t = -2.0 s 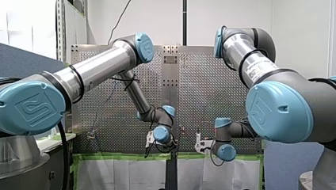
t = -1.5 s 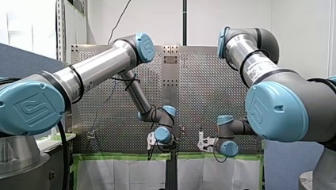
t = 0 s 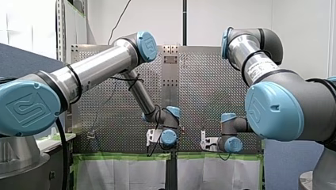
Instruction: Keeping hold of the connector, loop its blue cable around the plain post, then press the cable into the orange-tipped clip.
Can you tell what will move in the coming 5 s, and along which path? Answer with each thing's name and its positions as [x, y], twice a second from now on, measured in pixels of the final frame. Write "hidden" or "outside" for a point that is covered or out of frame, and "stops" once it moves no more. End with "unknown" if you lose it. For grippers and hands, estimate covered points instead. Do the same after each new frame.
blue cable with connector: [189, 137] [189, 137] [190, 137] [190, 137] [191, 137] [191, 136] [191, 135] [191, 134] [191, 131] [190, 129] [190, 128]
robot's left gripper: [169, 137] [170, 137] [171, 138] [173, 138] [173, 138] [175, 132] [173, 135] [172, 134] [174, 130] [174, 125] [170, 123]
robot's right gripper: [211, 143] [211, 143] [212, 143] [212, 146] [214, 143] [216, 137] [216, 137] [216, 135] [216, 134] [215, 129] [215, 125]

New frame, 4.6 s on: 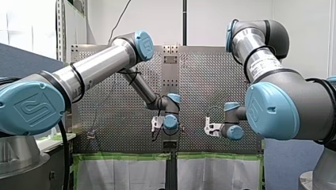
robot's left gripper: [174, 124] [170, 123] [169, 122] [166, 122] [166, 124] [166, 125] [165, 128] [169, 130] [172, 135] [181, 130] [183, 130]
robot's right gripper: [215, 128] [215, 125] [217, 123] [218, 122] [217, 123] stops

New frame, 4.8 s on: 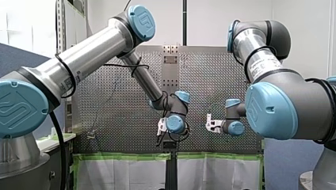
robot's left gripper: [185, 130] [180, 130] [177, 132] [175, 132] [174, 132] [171, 132] [170, 133] [172, 134] [172, 137] [170, 135] [170, 134]
robot's right gripper: [215, 125] [215, 125] [215, 126] [214, 138] [210, 144] [211, 137] [212, 134] [211, 137] [209, 136] stops

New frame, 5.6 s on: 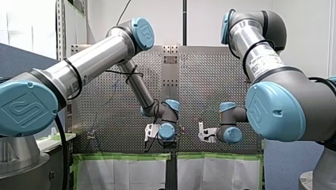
robot's left gripper: [169, 134] [173, 133] [174, 138] [172, 137] [171, 135] [172, 131] [174, 129] [174, 131] [174, 132] [173, 128] [171, 127]
robot's right gripper: [209, 134] [211, 131] [213, 131] [213, 135] [213, 133] [213, 131] [213, 131] [213, 131] [215, 131] [217, 130] [217, 127]

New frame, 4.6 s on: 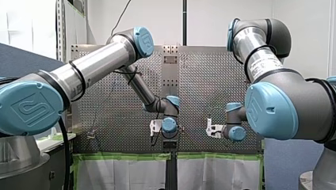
robot's left gripper: [173, 127] [171, 126] [170, 125] [169, 125] [170, 128] [169, 128] [171, 129] [170, 129] [171, 128] [173, 131] [175, 134]
robot's right gripper: [217, 129] [217, 127] [216, 125] [216, 124] [217, 123] [216, 127] [216, 128] stops

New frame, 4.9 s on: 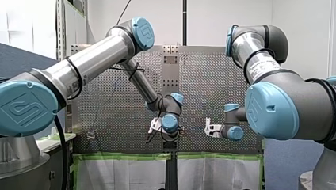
robot's left gripper: [174, 133] [181, 133] [181, 132] [182, 129] [182, 129] [181, 132] [180, 132] [177, 121] [171, 109] [165, 104] [158, 100]
robot's right gripper: [214, 129] [214, 130] [214, 130] [213, 130] [213, 130] [213, 130] [213, 130] [213, 130] [213, 130] [215, 130] [221, 122]

